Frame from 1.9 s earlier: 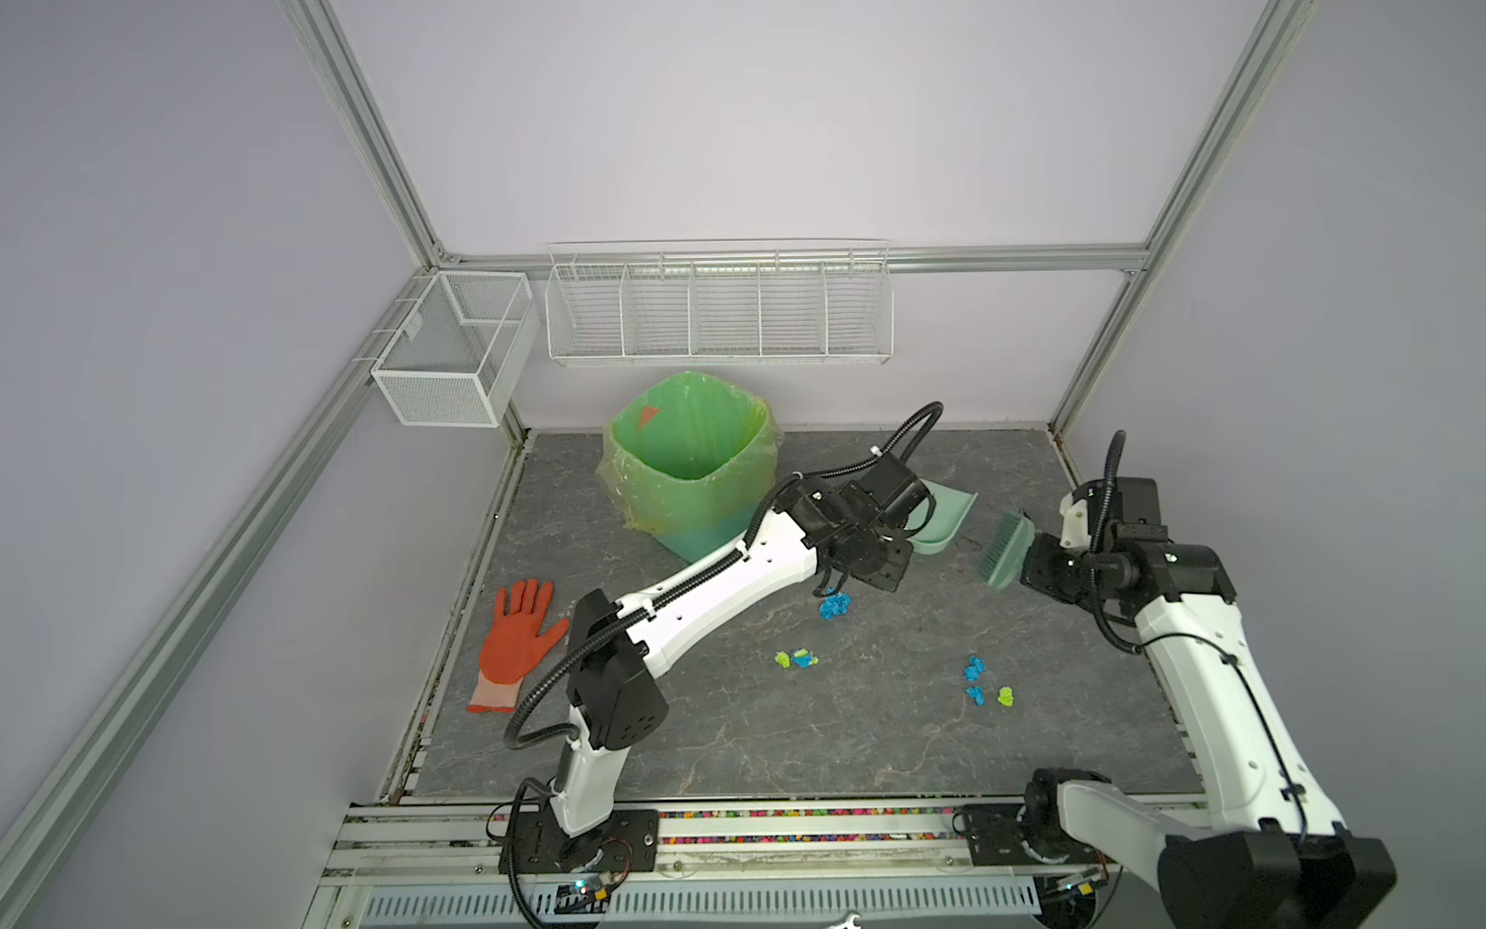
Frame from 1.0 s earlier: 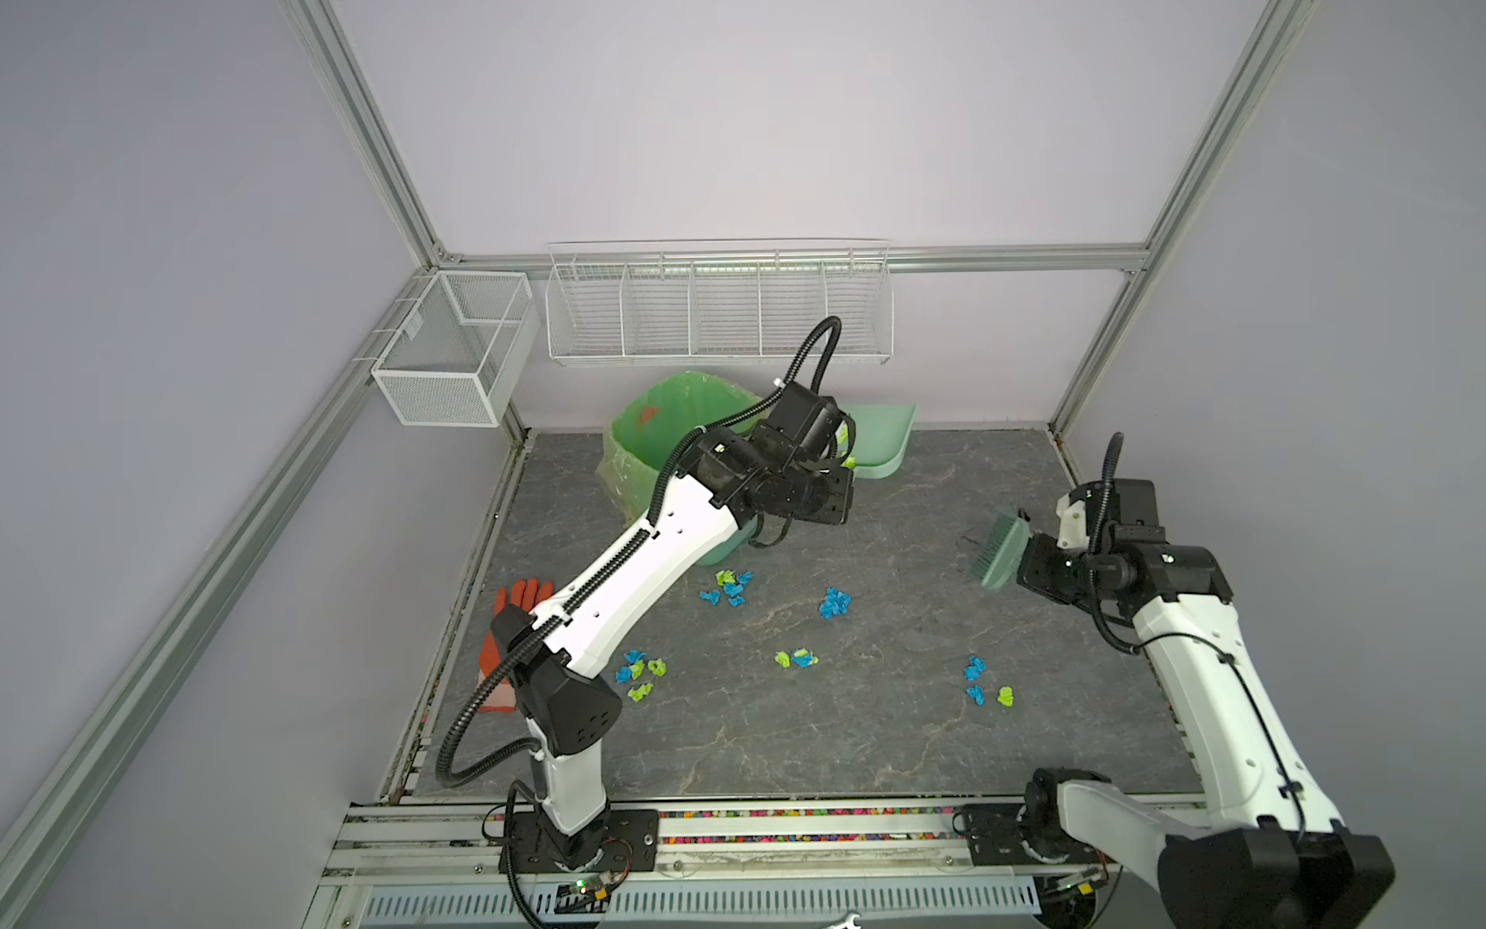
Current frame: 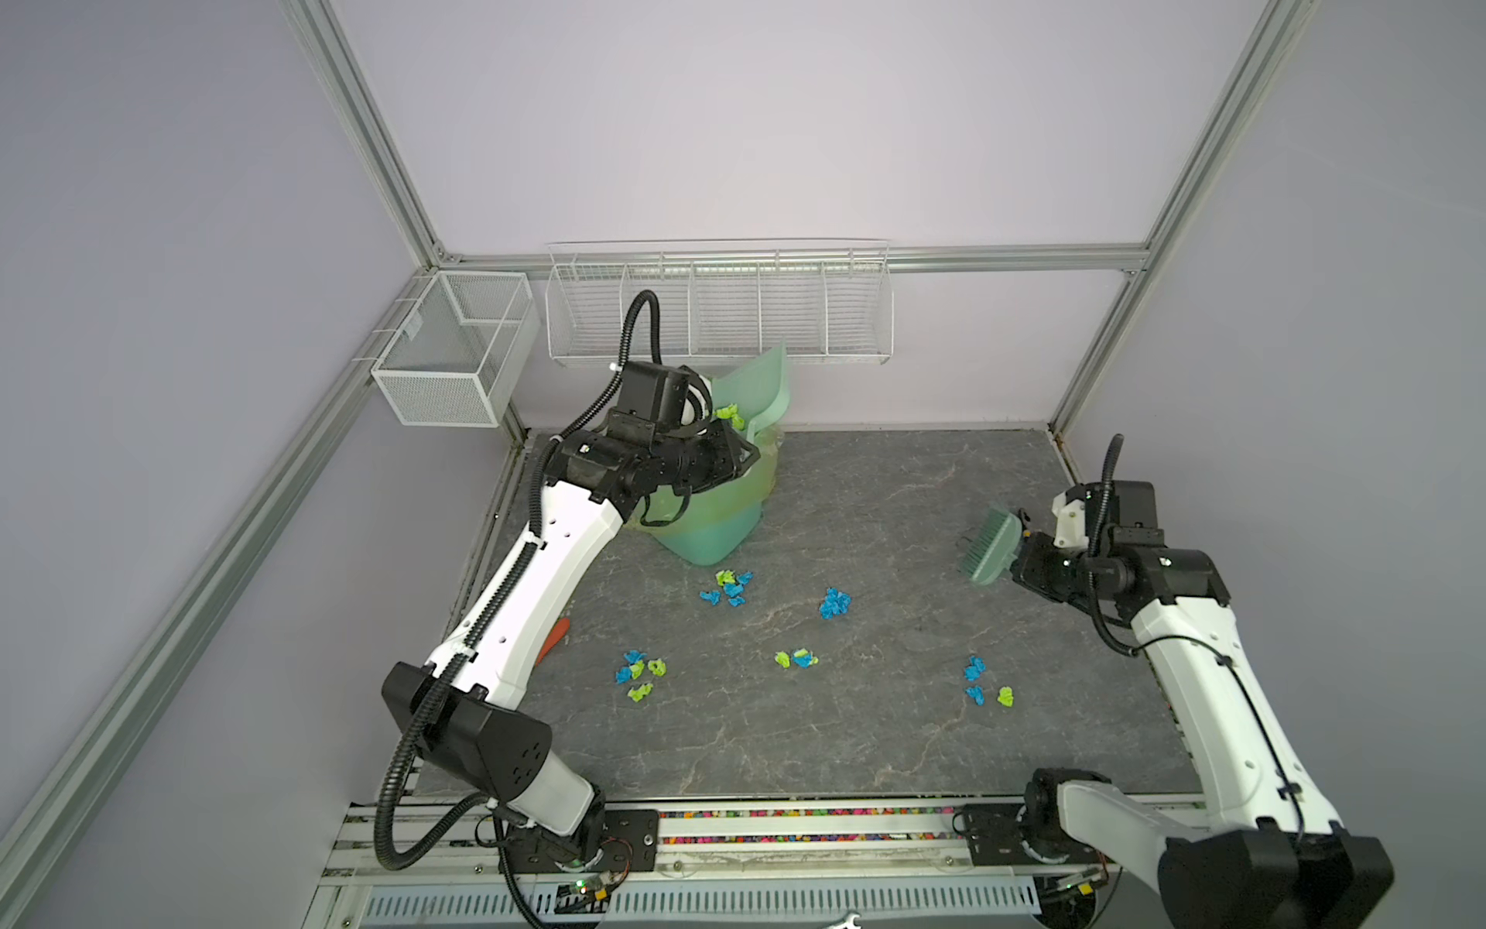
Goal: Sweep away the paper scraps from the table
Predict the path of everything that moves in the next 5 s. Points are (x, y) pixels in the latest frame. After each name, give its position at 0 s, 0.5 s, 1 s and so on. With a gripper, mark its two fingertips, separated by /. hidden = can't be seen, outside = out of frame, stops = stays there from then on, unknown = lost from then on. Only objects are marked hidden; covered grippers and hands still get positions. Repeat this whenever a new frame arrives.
mint green dustpan: (750, 397) (729, 409) (706, 406) (696, 396) (690, 389) (706, 394) (786, 454) (881, 525) (906, 573) (917, 613) (907, 647)
mint green hand brush: (998, 548) (998, 546) (998, 545) (998, 543) (1001, 541) (1021, 534) (1055, 554) (1058, 604) (1066, 638) (1065, 666) (1051, 671)
left gripper: (748, 446)/(757, 455) (728, 450)/(730, 461) (708, 445)/(704, 457) (700, 428)/(697, 443) (696, 422)/(695, 438) (713, 443)/(710, 456) (779, 509)/(776, 520) (851, 572)/(858, 584) (866, 609)/(873, 621) (874, 635)/(881, 647) (867, 663)/(877, 675)
right gripper: (1017, 555)/(1012, 569) (1017, 555)/(1012, 569) (1018, 554)/(1013, 568) (1019, 553)/(1015, 567) (1022, 551)/(1017, 565) (1040, 546)/(1035, 560) (1064, 554)/(1063, 566) (1060, 582)/(1070, 589) (1063, 615)/(1075, 619) (1061, 640)/(1072, 642) (1047, 646)/(1058, 648)

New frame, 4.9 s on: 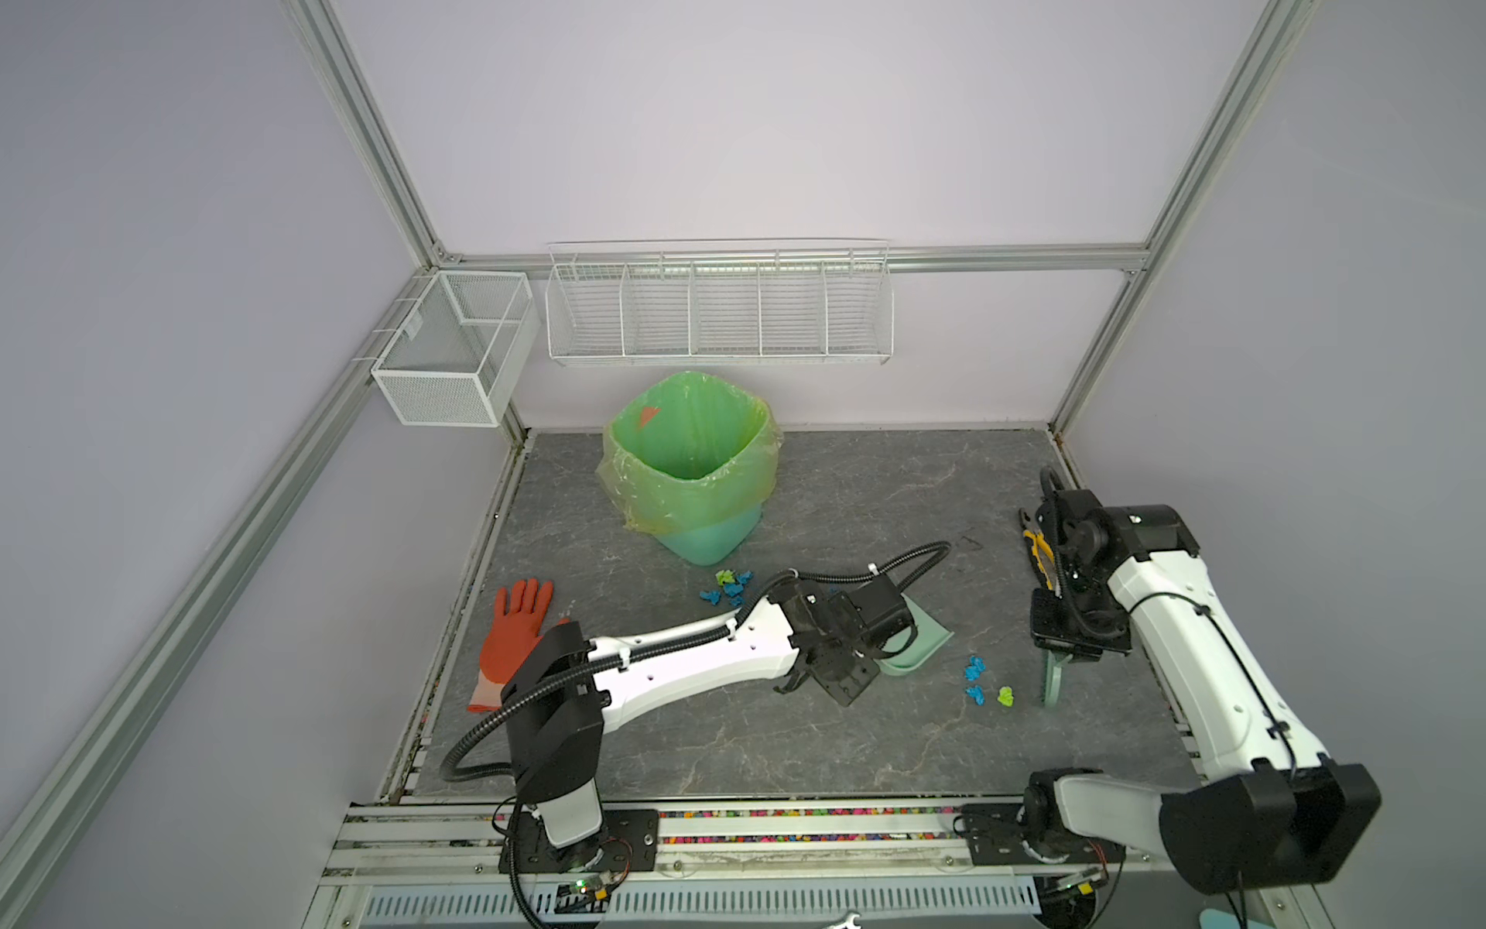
mint green dustpan: (906, 639) (913, 678) (920, 704) (921, 713) (927, 715) (931, 714) (934, 711) (935, 703) (932, 700) (935, 686) (940, 665)
mint green hand brush: (1054, 671) (1040, 671) (1022, 667) (996, 663) (977, 662) (957, 659) (948, 652) (962, 634) (968, 610) (981, 592) (997, 577)
lime green paper scrap: (1005, 694) (1005, 694) (1005, 694) (984, 692) (967, 692) (948, 689) (936, 687) hidden hidden hidden (931, 655)
left gripper: (866, 657)/(875, 669) (873, 687)/(882, 699) (880, 706)/(887, 718) (880, 712)/(889, 723) (887, 713)/(895, 725) (891, 710)/(899, 722) (892, 707)/(901, 719) (893, 704)/(902, 716) (890, 706)/(899, 717) (893, 695)/(902, 706) (899, 678)/(908, 690)
right gripper: (1050, 646)/(1061, 648) (1036, 648)/(1047, 648) (1017, 643)/(1029, 643) (992, 639)/(1003, 641) (972, 637)/(984, 641) (958, 635)/(967, 644) (955, 631)/(961, 643) (975, 621)/(977, 635) (986, 599)/(986, 613) (1000, 586)/(1000, 599) (1017, 575)/(1015, 589)

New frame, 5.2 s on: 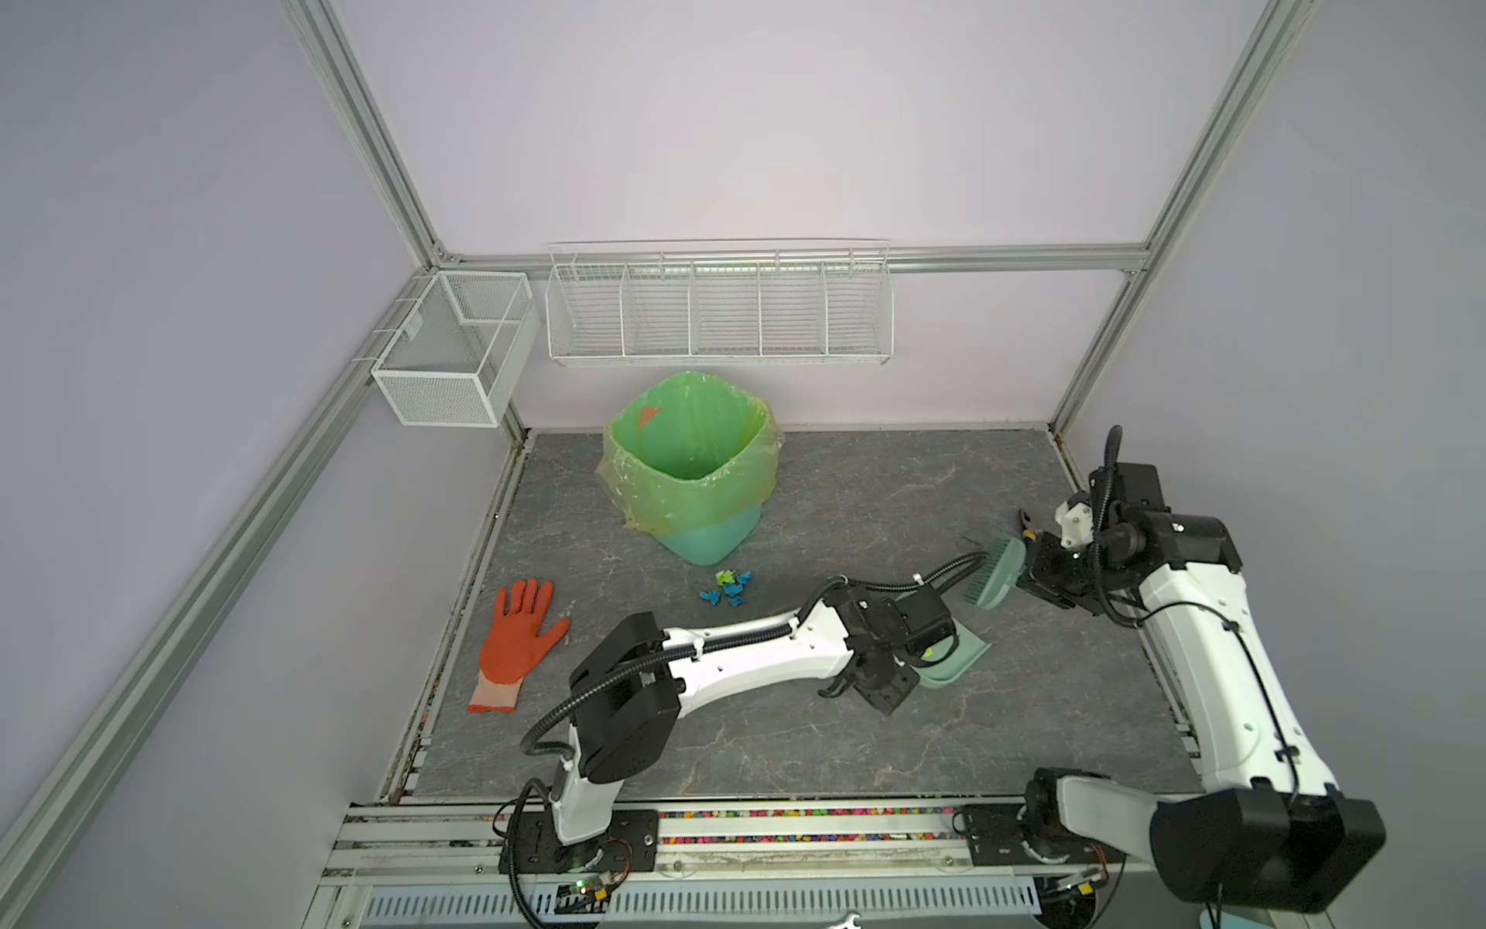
mint green dustpan: (943, 657) (947, 611) (952, 564) (920, 514) (881, 465) (817, 423) (772, 409) (738, 412) (716, 416) (701, 411) (697, 402)
blue paper scraps: hidden hidden hidden hidden hidden (769, 432) (752, 435) (724, 439) (704, 440) hidden hidden
lime green paper scrap: (931, 655) (931, 615) (931, 576) (895, 523) (856, 475) (803, 448) hidden hidden hidden hidden hidden
left gripper: (901, 671)/(910, 683) (904, 633)/(914, 643) (908, 595)/(917, 604) (879, 546)/(890, 555) (848, 501)/(859, 511) (803, 475)/(811, 486) (769, 463)/(774, 475) (744, 461)/(743, 472) (724, 458)/(722, 473) (708, 444)/(708, 461) (704, 434)/(705, 451)

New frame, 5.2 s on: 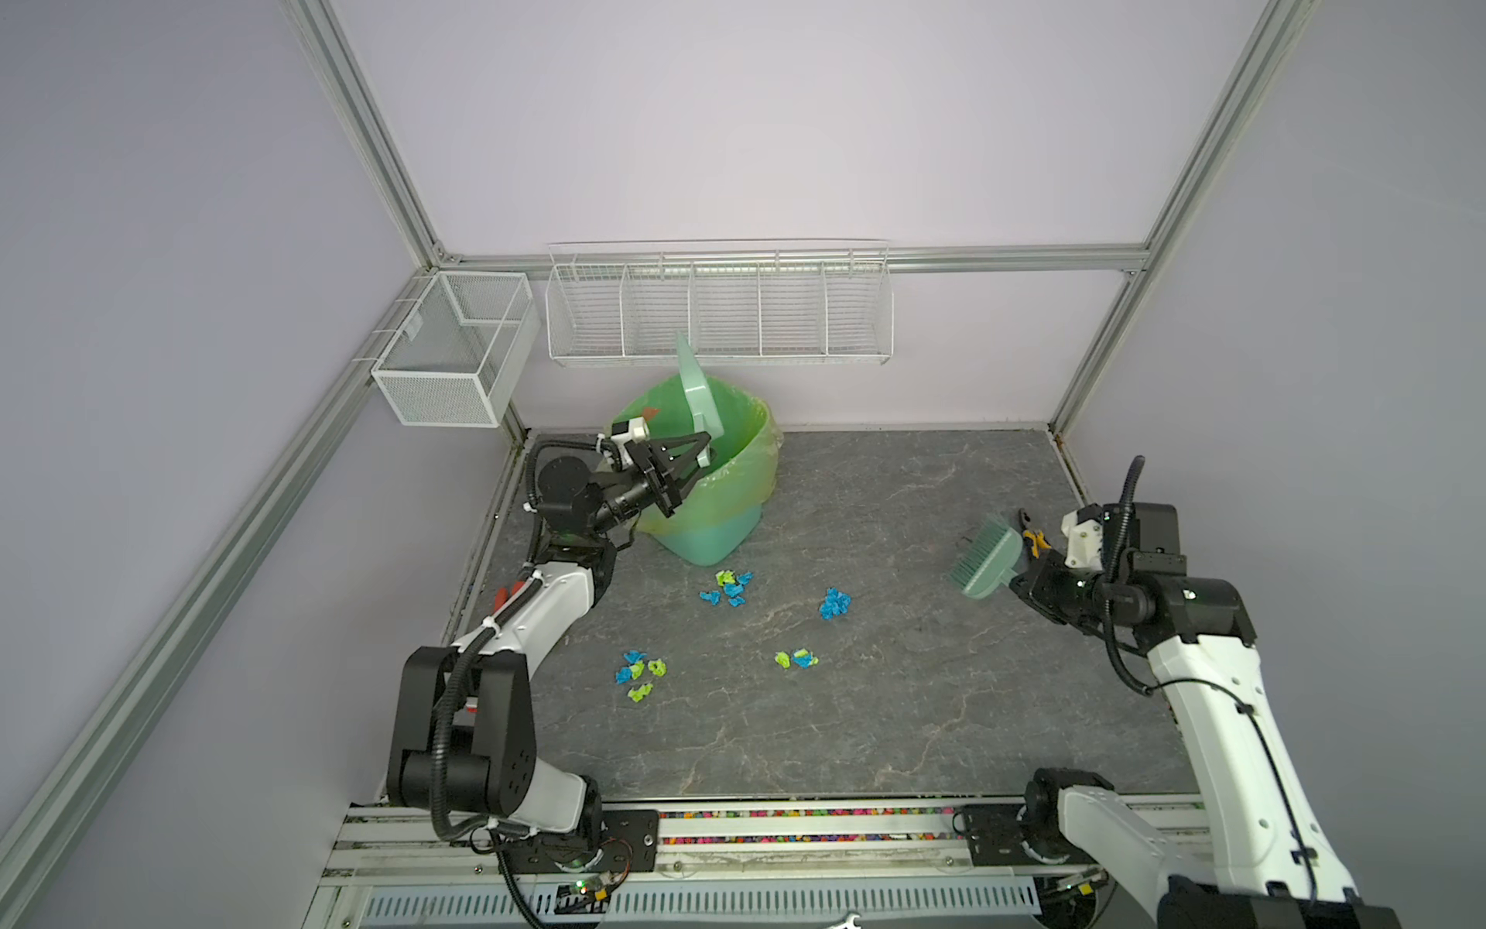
mint green dustpan: (699, 399) (703, 392) (717, 392) (751, 419) (809, 453) (818, 480) (808, 499) (801, 509) (801, 513) (813, 531) (824, 548)
mint green hand brush: (991, 560) (988, 562) (985, 562) (977, 560) (957, 552) (928, 545) (887, 550) (850, 569) (836, 581) (868, 573) (901, 566)
blue paper scraps: (833, 604) (833, 604) (833, 604) (833, 604) (833, 604) (833, 604) (833, 604) (833, 604) (838, 604) (860, 607) (881, 610)
left gripper: (706, 434)/(706, 451) (708, 442)/(704, 456) (721, 449)/(717, 461) (752, 480)/(750, 492) (796, 508)/(798, 522) (802, 530)/(806, 542) (792, 543)/(796, 555) (780, 553)/(787, 562) (778, 555)/(785, 564) (786, 566)/(795, 574) (794, 577)/(805, 584)
right gripper: (1015, 576)/(1010, 588) (1011, 578)/(1006, 590) (1008, 578)/(1004, 590) (1000, 575)/(996, 586) (982, 564)/(977, 576) (957, 558)/(952, 570) (917, 562)/(915, 574) (878, 574)/(875, 585) (861, 581)/(859, 592) (895, 576)/(892, 588) (929, 572)/(925, 584)

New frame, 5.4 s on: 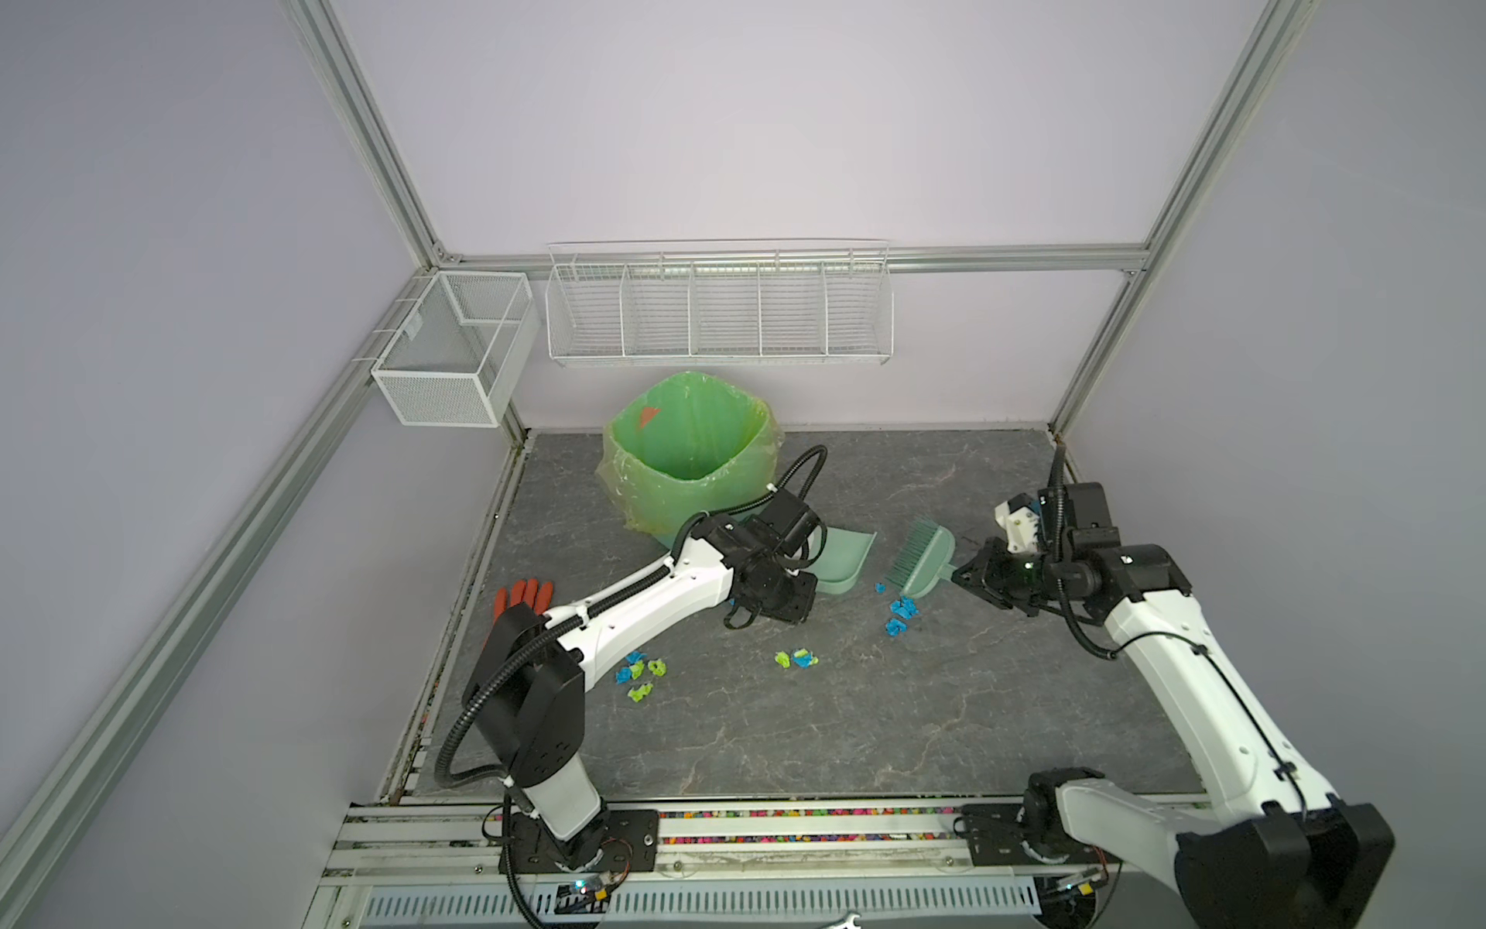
mint green dustpan: (833, 562) (827, 567) (829, 569) (826, 576) (841, 588) (856, 603) (861, 621) (867, 639) (876, 652) (886, 657) (894, 658)
mint green hand brush: (926, 560) (906, 555) (929, 588) (907, 601) (921, 616) (950, 604) (971, 586) (983, 582) (986, 586) (973, 587) (949, 590)
left gripper: (801, 585)/(813, 592) (799, 588)/(810, 595) (799, 588)/(810, 595) (797, 596)/(809, 603) (810, 608)/(822, 616) (824, 620)/(835, 629) (829, 636)/(841, 646) (835, 652)/(846, 662) (844, 662)/(854, 674) (853, 666)/(863, 677) (862, 665)/(871, 676)
right gripper: (957, 569)/(952, 581) (931, 557)/(929, 569) (954, 590)/(950, 602) (938, 607)/(935, 618) (948, 617)/(946, 629) (973, 608)/(969, 619) (989, 588)/(987, 600) (994, 575)/(996, 589) (989, 574)/(994, 586) (978, 573)/(983, 585) (962, 577)/(964, 591)

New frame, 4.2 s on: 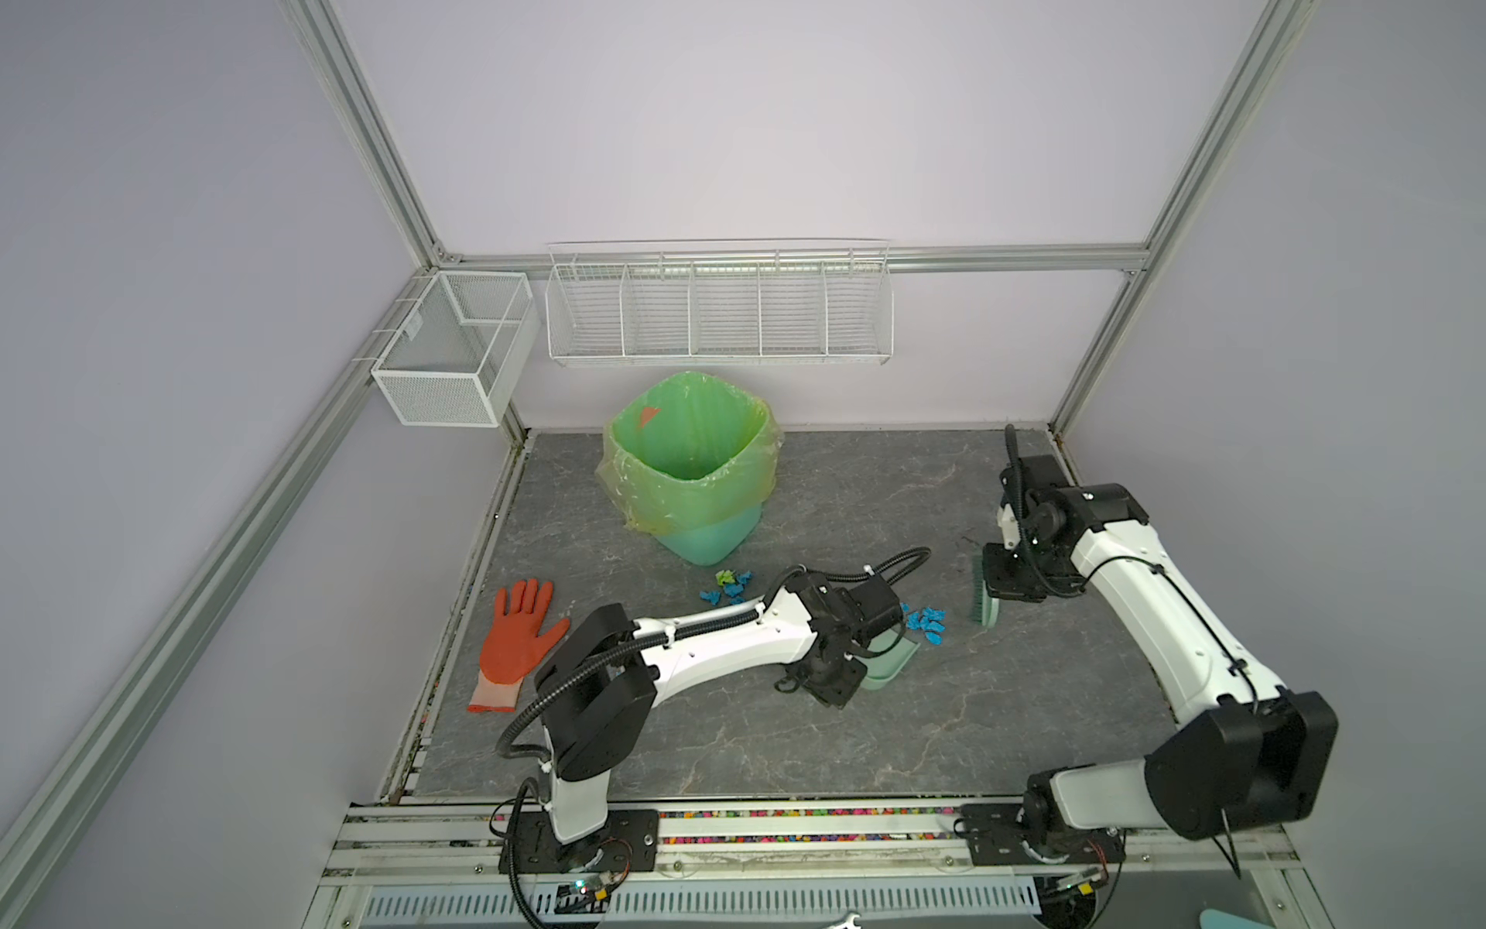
mint green hand brush: (987, 588) (964, 586) (939, 601) (936, 591) (941, 582) (942, 587) (942, 592) (941, 597) (939, 601) (939, 587) (954, 557)
right gripper: (987, 574)/(994, 585) (972, 572)/(976, 585) (955, 589)/(956, 603) (956, 588)/(956, 602) (962, 582)/(962, 596) (964, 588)/(962, 602) (965, 594)/(963, 608) (966, 601)/(964, 615) (966, 609)/(964, 621) (965, 597)/(963, 609) (982, 571)/(980, 583)

